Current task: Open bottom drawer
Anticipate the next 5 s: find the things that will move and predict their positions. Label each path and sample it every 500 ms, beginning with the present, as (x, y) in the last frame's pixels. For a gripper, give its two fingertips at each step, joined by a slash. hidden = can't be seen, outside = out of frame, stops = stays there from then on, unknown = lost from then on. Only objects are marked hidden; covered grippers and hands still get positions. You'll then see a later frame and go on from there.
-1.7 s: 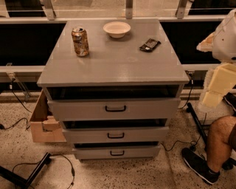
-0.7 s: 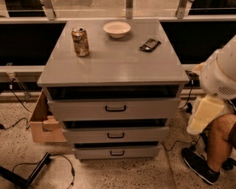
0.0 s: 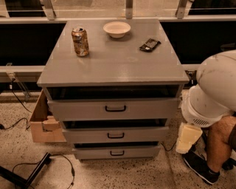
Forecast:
robot gripper with yellow fingers: (182, 152)/(181, 147) (168, 158)/(168, 153) (155, 165)/(155, 159) (143, 171)/(144, 163) (134, 174)/(136, 166) (133, 177)/(135, 169) (127, 181)/(129, 174) (126, 188)/(128, 181) (128, 188)/(129, 184) (129, 188)/(131, 185) (129, 188)/(131, 181)

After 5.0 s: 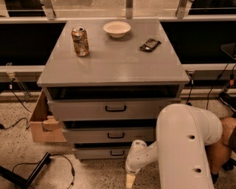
robot gripper with yellow fingers: (129, 188)/(131, 181) (134, 180)/(135, 173) (135, 175)/(137, 169) (135, 172)/(137, 165) (136, 167)/(138, 161) (137, 162)/(138, 157) (137, 161)/(139, 155) (138, 161)/(139, 156) (137, 161)/(139, 156) (137, 164)/(139, 159) (137, 174)/(138, 167)

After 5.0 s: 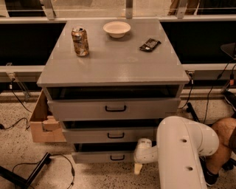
gray drawer with black handle: (117, 154) (117, 154) (117, 155) (117, 160) (117, 161) (117, 161) (117, 160) (117, 160) (117, 160) (117, 161) (118, 163)
robot gripper with yellow fingers: (137, 174)/(138, 167) (136, 173)/(138, 167) (136, 173)/(137, 166) (137, 174)/(138, 167) (137, 173)/(139, 167) (137, 173)/(138, 167) (136, 177)/(137, 170) (135, 182)/(136, 175) (136, 185)/(137, 177) (137, 188)/(138, 186) (137, 187)/(139, 183)

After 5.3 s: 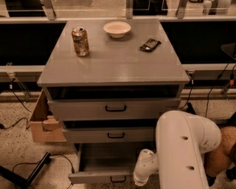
gray drawer with black handle: (118, 164) (118, 164) (118, 166) (118, 168) (118, 169) (118, 170) (118, 171) (118, 173) stops
robot gripper with yellow fingers: (138, 184)/(139, 178) (138, 184)/(139, 178) (138, 185)/(139, 179) (138, 188)/(140, 184) (138, 188)/(140, 187) (138, 188)/(139, 188) (138, 188)/(140, 188) outside outside outside outside

